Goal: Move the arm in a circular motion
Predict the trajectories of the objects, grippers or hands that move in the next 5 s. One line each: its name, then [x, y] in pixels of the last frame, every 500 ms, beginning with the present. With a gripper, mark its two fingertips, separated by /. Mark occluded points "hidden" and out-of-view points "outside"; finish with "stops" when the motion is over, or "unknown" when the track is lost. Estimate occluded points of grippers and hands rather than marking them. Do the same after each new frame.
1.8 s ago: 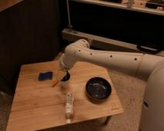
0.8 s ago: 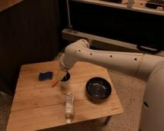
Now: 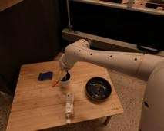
robot's right gripper: [57, 78]/[59, 61] [50, 75]/[47, 57] [38, 58]/[32, 42] [42, 44]/[37, 27] [58, 44]/[55, 27] [77, 48]/[76, 31] [85, 54]/[87, 37] [85, 68]/[87, 49] [84, 81]/[84, 61] [66, 85]/[60, 66] [47, 83]/[37, 66]

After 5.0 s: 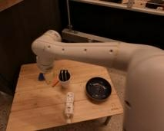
robot's right gripper: [47, 83]/[37, 66] [35, 69]/[23, 54] [42, 52]/[32, 37] [60, 48]/[54, 31] [77, 50]/[75, 32] [89, 60]/[88, 42] [88, 72]/[87, 52] [79, 90]/[76, 69] [63, 94]/[56, 73] [47, 86]/[36, 69] [36, 72]/[22, 58]

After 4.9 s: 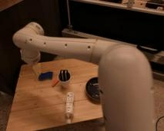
robot's right gripper: [37, 75]/[23, 61] [42, 58]/[31, 43] [61, 50]/[54, 34] [78, 52]/[74, 35] [93, 62]/[92, 44] [90, 79]/[88, 59] [72, 90]/[67, 69] [54, 87]/[45, 69] [38, 79]/[25, 65] [37, 61]/[24, 47] [53, 49]/[44, 34]

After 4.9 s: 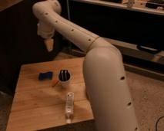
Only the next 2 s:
robot's right gripper: [48, 51]/[38, 36] [69, 48]/[63, 32] [84, 53]/[81, 36] [98, 67]/[97, 50] [96, 82]/[93, 63]

